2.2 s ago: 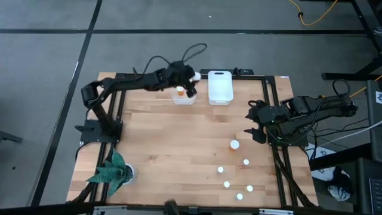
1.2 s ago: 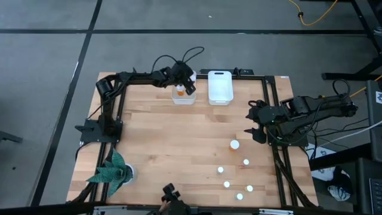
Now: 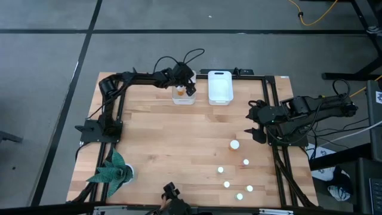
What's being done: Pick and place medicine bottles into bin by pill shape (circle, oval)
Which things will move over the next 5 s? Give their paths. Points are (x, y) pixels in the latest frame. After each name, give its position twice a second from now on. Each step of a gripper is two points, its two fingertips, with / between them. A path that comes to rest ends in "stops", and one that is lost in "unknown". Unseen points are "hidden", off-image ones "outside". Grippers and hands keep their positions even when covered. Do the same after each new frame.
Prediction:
orange pill bottle with white cap: (234, 146) (234, 146) (234, 146) (234, 146) (234, 146) (234, 146) (234, 146) (234, 145) (233, 143) (231, 138) (230, 137)
robot's left gripper: (191, 78)/(195, 84) (201, 87)/(204, 94) (211, 123)/(212, 132) (211, 128)/(212, 138) stops
robot's right gripper: (245, 131)/(246, 119) (245, 131)/(246, 119) (245, 131)/(246, 119) (249, 130)/(253, 119) (253, 135)/(257, 125) (245, 146)/(248, 136) (240, 150)/(242, 139) (233, 149)/(234, 139) (232, 147)/(233, 135) (226, 140)/(228, 129) (229, 137)/(232, 126)

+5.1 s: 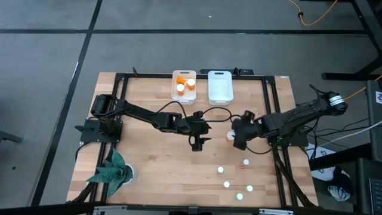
orange pill bottle with white cap: (230, 137) (230, 137) (227, 134) (221, 131) (220, 130) (220, 130) (220, 130) (220, 130) (221, 130) (223, 130) (224, 130)
robot's left gripper: (211, 129)/(211, 138) (211, 129)/(211, 138) (211, 129)/(211, 138) (211, 129)/(211, 138) (211, 123)/(212, 132) (208, 106)/(211, 113) (206, 106)/(209, 114) (210, 125)/(212, 133) (218, 125)/(219, 133) (223, 125)/(224, 133) (223, 127)/(224, 135)
robot's right gripper: (233, 135)/(237, 124) (243, 136)/(249, 127) (232, 137)/(237, 127) (226, 131)/(231, 121) (238, 124)/(245, 116) (240, 121)/(248, 113) (241, 123)/(249, 114) (247, 125)/(255, 116) stops

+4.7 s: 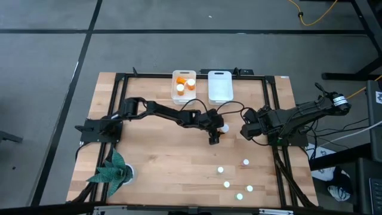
orange pill bottle with white cap: (224, 130) (224, 131) (224, 131) (207, 110) (189, 89) stops
robot's left gripper: (223, 125)/(224, 133) (225, 127)/(226, 135) (225, 127)/(226, 134) (212, 108)/(213, 115) (190, 86)/(193, 92) (190, 85)/(193, 90) (190, 89)/(193, 94) (189, 87)/(193, 93) (189, 87)/(193, 93) (192, 82)/(196, 88) (195, 105)/(197, 114)

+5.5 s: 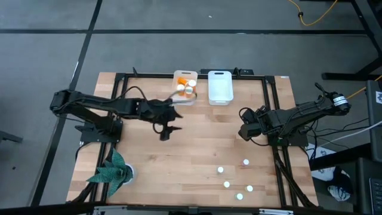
robot's left gripper: (183, 117)/(183, 127) (169, 113)/(169, 122) (155, 109)/(156, 117) stops
robot's right gripper: (243, 125)/(251, 117) (243, 126)/(251, 117) (243, 125)/(251, 117) (243, 125)/(251, 117) (242, 125)/(250, 117) (247, 148)/(252, 137) (257, 165)/(261, 154) (256, 167)/(261, 155) (253, 169)/(257, 157) (249, 167)/(252, 155) (244, 166)/(245, 154)

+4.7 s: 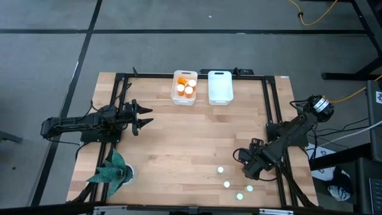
robot's right gripper: (247, 166)/(250, 154) (244, 167)/(246, 154) (244, 165)/(245, 157) (240, 156)/(241, 153) (229, 123)/(230, 120) (224, 91)/(226, 88) (220, 85)/(222, 82) (216, 82)/(218, 79) (215, 82)/(217, 80) (214, 82)/(217, 77) (207, 77)/(212, 73)

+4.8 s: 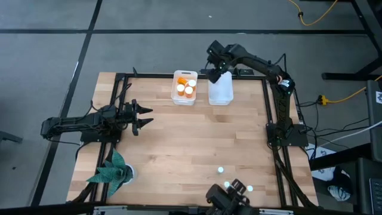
robot's right gripper: (215, 76)/(219, 71) (180, 91)/(185, 86) (190, 110)/(193, 103) (223, 134)/(223, 126) (259, 153)/(262, 146) (261, 181)/(262, 173) (259, 187)/(259, 179) (258, 185)/(258, 177) (259, 186)/(257, 178) (257, 190)/(255, 181) (255, 193)/(251, 185)

